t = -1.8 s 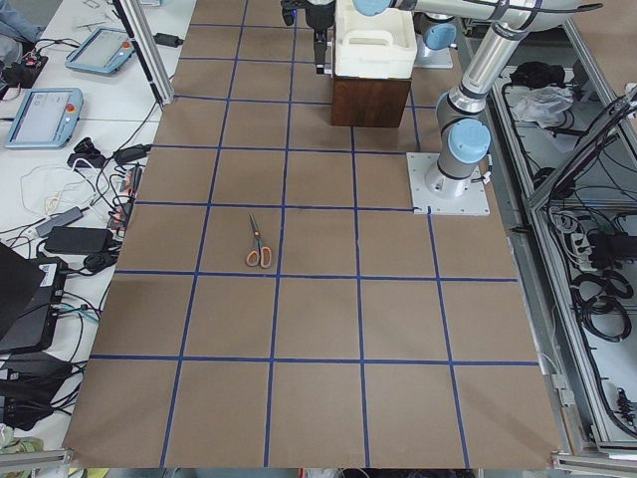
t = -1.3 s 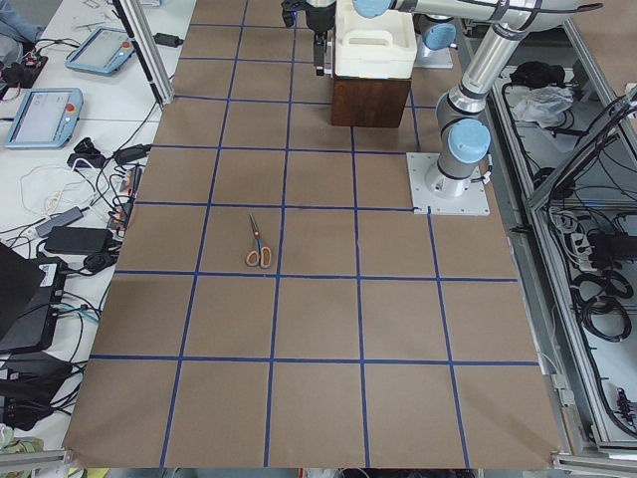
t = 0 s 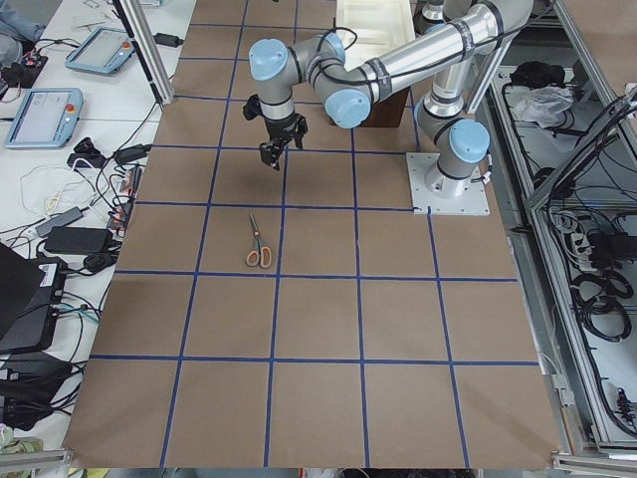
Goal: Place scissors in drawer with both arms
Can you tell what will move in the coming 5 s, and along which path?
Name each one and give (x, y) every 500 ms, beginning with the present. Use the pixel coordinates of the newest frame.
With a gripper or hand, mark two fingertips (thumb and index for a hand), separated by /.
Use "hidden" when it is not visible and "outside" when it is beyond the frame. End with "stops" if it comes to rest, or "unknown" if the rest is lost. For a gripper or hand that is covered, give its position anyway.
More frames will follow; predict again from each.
orange-handled scissors: (258, 246) (258, 246) (258, 246) (258, 246) (258, 246) (258, 246) (257, 246) (257, 246) (255, 242) (253, 236) (259, 195)
robot's left gripper: (277, 171)/(298, 151) (253, 210)/(280, 199) (244, 235)/(273, 230) (245, 241)/(268, 238) (244, 244)/(268, 241) (246, 245)/(269, 242) (247, 244)/(268, 241) (250, 244)/(265, 242) (252, 243)/(262, 242) (249, 234)/(260, 232) (254, 201)/(265, 200)
robot's right gripper: (276, 4)/outside (274, 21)/(294, 12) (279, 40)/(301, 33) (287, 50)/(309, 44) (294, 56)/(316, 50) (302, 59)/(323, 51) (303, 63)/(324, 55) (305, 66)/(326, 57) (308, 67)/(328, 57) (310, 69)/(330, 59) (310, 72)/(329, 62)

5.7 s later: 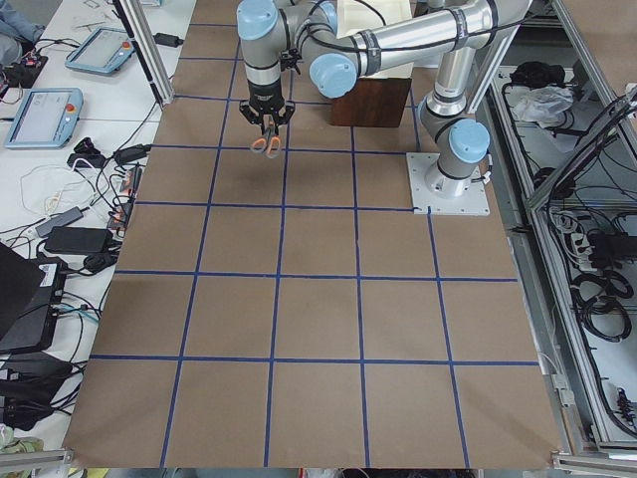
orange-handled scissors: (267, 134) (272, 111) (277, 89) stops
wooden drawer with white handle: (354, 66) (347, 66) (339, 66) (333, 66) (329, 66) (324, 66) (320, 66) (317, 66) (313, 66) (309, 66) (308, 66)
robot's left gripper: (265, 136)/(276, 136) (269, 107)/(280, 107) (274, 91)/(285, 92) stops
robot's right gripper: (303, 74)/(323, 64) (292, 75)/(313, 66) (286, 74)/(307, 67) (280, 71)/(302, 64) (276, 71)/(298, 62) (271, 71)/(293, 63) (268, 71)/(289, 64) (265, 72)/(287, 65) (263, 73)/(285, 65) stops

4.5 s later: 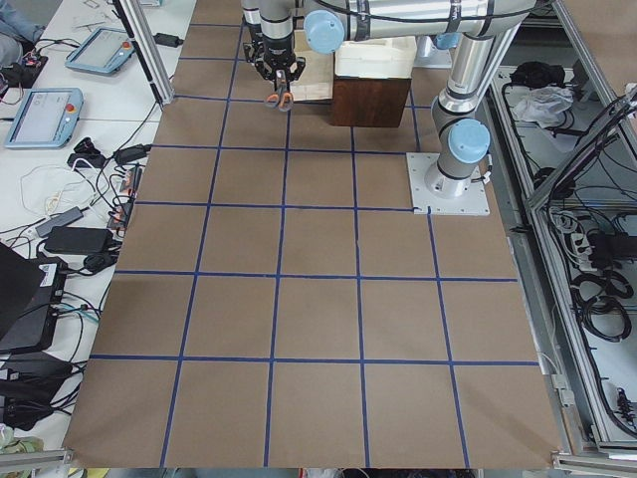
orange-handled scissors: (281, 90) (281, 90) (282, 91) (282, 91) (283, 86) (287, 75) (294, 64) (300, 58) (303, 60) (306, 65) (310, 69)
human hand: outside outside outside outside outside outside outside (54, 16)/(60, 22) (102, 6)/(111, 12) (84, 11)/(92, 17) (66, 16)/(72, 21)
robot's left gripper: (278, 91)/(288, 91) (278, 91)/(289, 91) (279, 92)/(290, 92) (279, 92)/(290, 92) (279, 92)/(290, 92) (282, 84)/(292, 84) (295, 60)/(305, 60) (299, 59)/(307, 59) (302, 60)/(311, 60) (307, 62)/(315, 61) (308, 66)/(319, 65)
robot's right gripper: (260, 72)/(282, 65) (259, 71)/(280, 64) (257, 69)/(279, 62) (254, 66)/(276, 59) (252, 50)/(275, 44) (254, 22)/(273, 13) outside outside outside stops

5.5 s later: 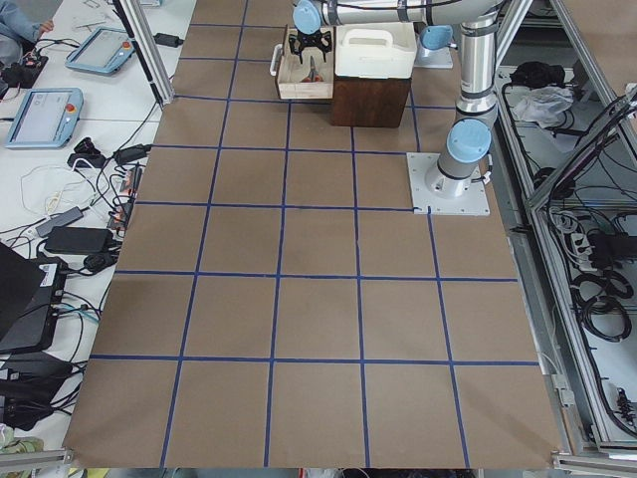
robot's left gripper: (304, 64)/(324, 62) (283, 44)/(307, 42) (266, 64)/(289, 54) (282, 84)/(293, 66) (301, 77)/(303, 56) (307, 84)/(307, 62) (309, 86)/(309, 65) (309, 87)/(309, 66) (312, 83)/(310, 63) (313, 78)/(312, 59) (314, 77)/(313, 58)

